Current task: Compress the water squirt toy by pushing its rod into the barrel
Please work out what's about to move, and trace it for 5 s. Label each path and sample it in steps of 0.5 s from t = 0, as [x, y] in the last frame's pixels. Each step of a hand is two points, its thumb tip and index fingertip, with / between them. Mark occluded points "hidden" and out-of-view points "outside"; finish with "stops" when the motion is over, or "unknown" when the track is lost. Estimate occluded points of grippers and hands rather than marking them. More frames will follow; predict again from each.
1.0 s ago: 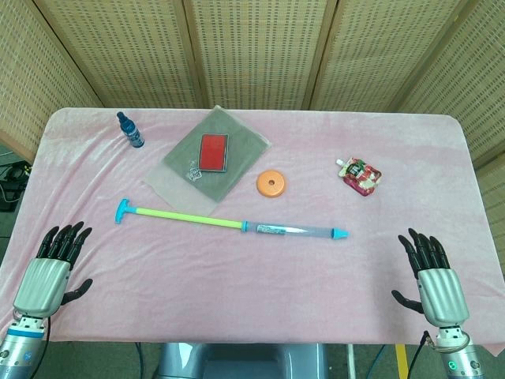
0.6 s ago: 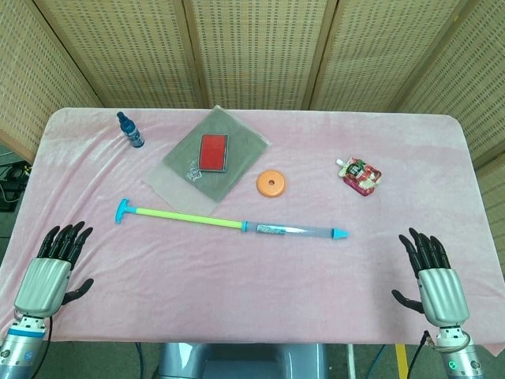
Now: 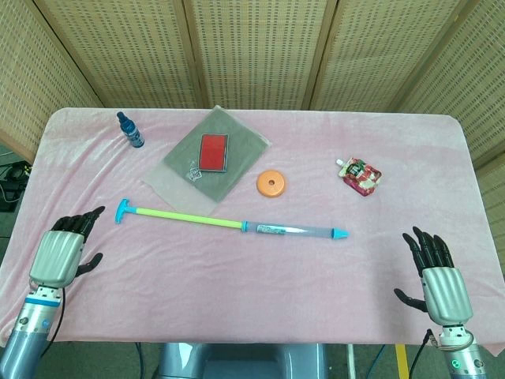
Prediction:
green and blue water squirt toy: [232, 223] [232, 223] [232, 223] [232, 223] [232, 223] [231, 225] [233, 229] [232, 229] [238, 226] [241, 222] [243, 223]
left robot hand: [102, 254]/[104, 207] [125, 229]/[129, 210] [136, 220]/[140, 205] [143, 218]/[146, 205] [151, 219]/[154, 207] [152, 221]/[155, 211] [153, 220]/[155, 211] [150, 216]/[152, 207] [153, 211]/[154, 202] stops
right robot hand: [395, 290]/[403, 234] [396, 288]/[405, 232] [399, 287]/[409, 231] [401, 285]/[413, 229] [404, 283]/[417, 227] [404, 282]/[418, 227] [401, 285]/[414, 229] [398, 285]/[409, 231] [387, 281]/[395, 232] [375, 277]/[380, 242] [361, 273]/[364, 243]

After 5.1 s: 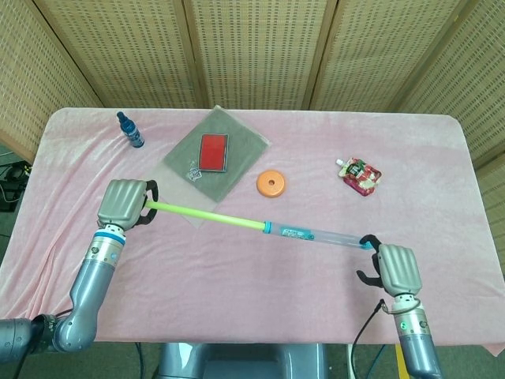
green and blue water squirt toy: [244, 223] [245, 224] [247, 226] [246, 227] [245, 229] [246, 232] [245, 237] [242, 241] [239, 243] [234, 239] [231, 232]
left robot hand: [155, 209]/[155, 200] [155, 211]/[155, 201] [156, 212]/[157, 202] [157, 214]/[158, 205] [166, 221]/[167, 212] [184, 230]/[186, 222] [195, 236]/[197, 228] [200, 240]/[202, 231] [197, 241]/[200, 232] [184, 248]/[192, 222] [160, 261]/[171, 213]
right robot hand: [357, 272]/[361, 242] [357, 264]/[362, 231] [358, 260]/[364, 239] [360, 254]/[364, 241] [351, 248]/[354, 235] [335, 246]/[337, 232] [322, 249]/[323, 235] [312, 253]/[313, 240] [312, 258]/[312, 237] [327, 266]/[324, 226] [350, 279]/[348, 229]

